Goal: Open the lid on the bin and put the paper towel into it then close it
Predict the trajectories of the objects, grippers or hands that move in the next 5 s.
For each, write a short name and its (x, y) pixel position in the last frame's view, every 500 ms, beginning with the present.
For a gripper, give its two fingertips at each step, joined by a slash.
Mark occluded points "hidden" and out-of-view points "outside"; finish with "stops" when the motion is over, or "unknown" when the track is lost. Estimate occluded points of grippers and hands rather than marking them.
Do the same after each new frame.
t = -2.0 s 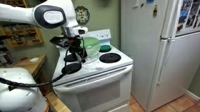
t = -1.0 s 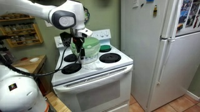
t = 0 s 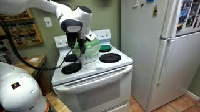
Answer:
green bin lid: (85, 42) (85, 42) (85, 42) (85, 42) (85, 42) (85, 42) (85, 39) (84, 35) (82, 32) (81, 31) (80, 30)
gripper: (82, 55)/(80, 47) (84, 53)/(81, 44) (84, 51)/(82, 42) (86, 50)/(85, 41) (88, 49)/(86, 41) (90, 46)/(88, 37) (89, 40)/(87, 31) (87, 34)/(84, 25) (84, 27)/(81, 18) (82, 24)/(78, 15) (84, 23)/(80, 14)

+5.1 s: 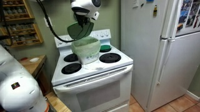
gripper: (84, 23)/(81, 14) (88, 26)/(83, 18) (83, 23)/(79, 15) (80, 20)/(77, 11) (84, 24)/(80, 15) (91, 29)/(86, 21) (93, 48)/(88, 41) (91, 66)/(88, 59) (92, 71)/(91, 63) (94, 71)/(95, 64) (95, 72)/(95, 68)

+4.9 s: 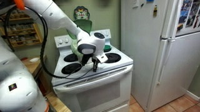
white paper towel: (93, 66) (94, 66) (96, 57) (93, 50) (89, 44) (85, 38) hidden hidden hidden hidden hidden
gripper: (95, 72)/(95, 68) (96, 69)/(96, 69) (98, 55)/(98, 55) (97, 32)/(97, 32) (89, 25)/(89, 25) (86, 34)/(86, 34) (87, 39)/(85, 36) (88, 39)/(85, 34) (85, 30)/(80, 23) (84, 22)/(77, 16) (81, 24)/(75, 17)

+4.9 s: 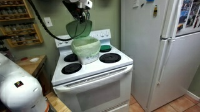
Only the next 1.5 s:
green bin lid: (79, 30) (79, 30) (81, 31) (82, 33)
gripper: (81, 24)/(75, 17) (82, 27)/(77, 20) (85, 28)/(80, 22) (88, 27)/(82, 22)

